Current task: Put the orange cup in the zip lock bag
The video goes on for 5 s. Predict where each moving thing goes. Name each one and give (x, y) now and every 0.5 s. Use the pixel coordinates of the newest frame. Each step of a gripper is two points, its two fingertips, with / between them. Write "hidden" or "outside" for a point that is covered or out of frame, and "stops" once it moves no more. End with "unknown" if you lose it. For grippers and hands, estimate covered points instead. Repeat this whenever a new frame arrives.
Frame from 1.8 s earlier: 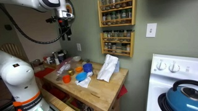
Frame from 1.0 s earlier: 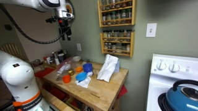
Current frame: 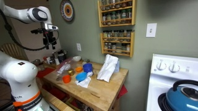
gripper: (54, 49)/(49, 49) (54, 50)/(48, 50) (52, 57)/(49, 58) (58, 60)/(58, 60) (63, 61)/(63, 61) (66, 62)/(66, 62) (69, 62)/(69, 62) (70, 64)/(70, 64) (71, 63)/(69, 64) (71, 63)/(67, 65) (69, 63)/(65, 64)

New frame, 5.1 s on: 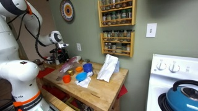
red-orange plastic cup: (67, 79) (67, 79) (67, 79) (67, 79) (67, 79) (67, 79) (67, 80) (68, 75) (69, 70) (67, 62) (60, 59)
gripper: (68, 63)/(65, 63) (65, 59)/(62, 59) (66, 60)/(64, 59) (71, 64)/(70, 63) (72, 74)/(69, 72) (70, 79)/(66, 76) (68, 81)/(67, 79) (68, 79)/(68, 79) (70, 73)/(70, 72) (70, 60)/(70, 60) (62, 58)/(61, 58)

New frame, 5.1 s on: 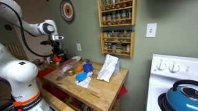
red-orange plastic cup: (57, 59) (61, 60) (68, 59) (70, 61) (72, 62) (70, 64) (69, 64) (72, 65) (73, 66) stops
gripper: (59, 58)/(59, 58) (62, 60)/(62, 60) (69, 59)/(69, 59) (71, 60)/(71, 60) (72, 61)/(72, 61) (71, 64)/(71, 64) (70, 64)/(69, 64) (74, 64)/(74, 64) (73, 66)/(73, 66) (73, 66)/(72, 66) (74, 64)/(72, 63)

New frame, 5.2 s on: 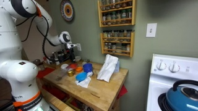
red-orange plastic cup: (74, 67) (74, 67) (74, 67) (74, 67) (74, 66) (74, 66) (75, 65) (75, 64) (76, 63) (76, 63) (77, 64)
clear zip lock bag: (67, 71) (67, 71) (67, 71) (67, 71) (68, 71) (68, 71) (69, 69) (70, 67) (71, 64) (73, 63) (72, 65)
gripper: (75, 63)/(73, 63) (77, 63)/(75, 63) (78, 64)/(75, 65) (78, 67)/(75, 67) (77, 68)/(75, 68) (75, 69)/(75, 69) (75, 65)/(75, 65) (75, 59)/(75, 59) (75, 57)/(75, 57) stops

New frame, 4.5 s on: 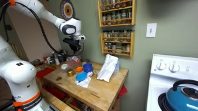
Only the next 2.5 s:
clear zip lock bag: (73, 63) (72, 65) (71, 67) (70, 70) stops
gripper: (75, 54)/(75, 54) (75, 56)/(75, 56) (75, 60)/(74, 60) (76, 61)/(72, 59) (75, 59)/(69, 57) (74, 54)/(68, 52)

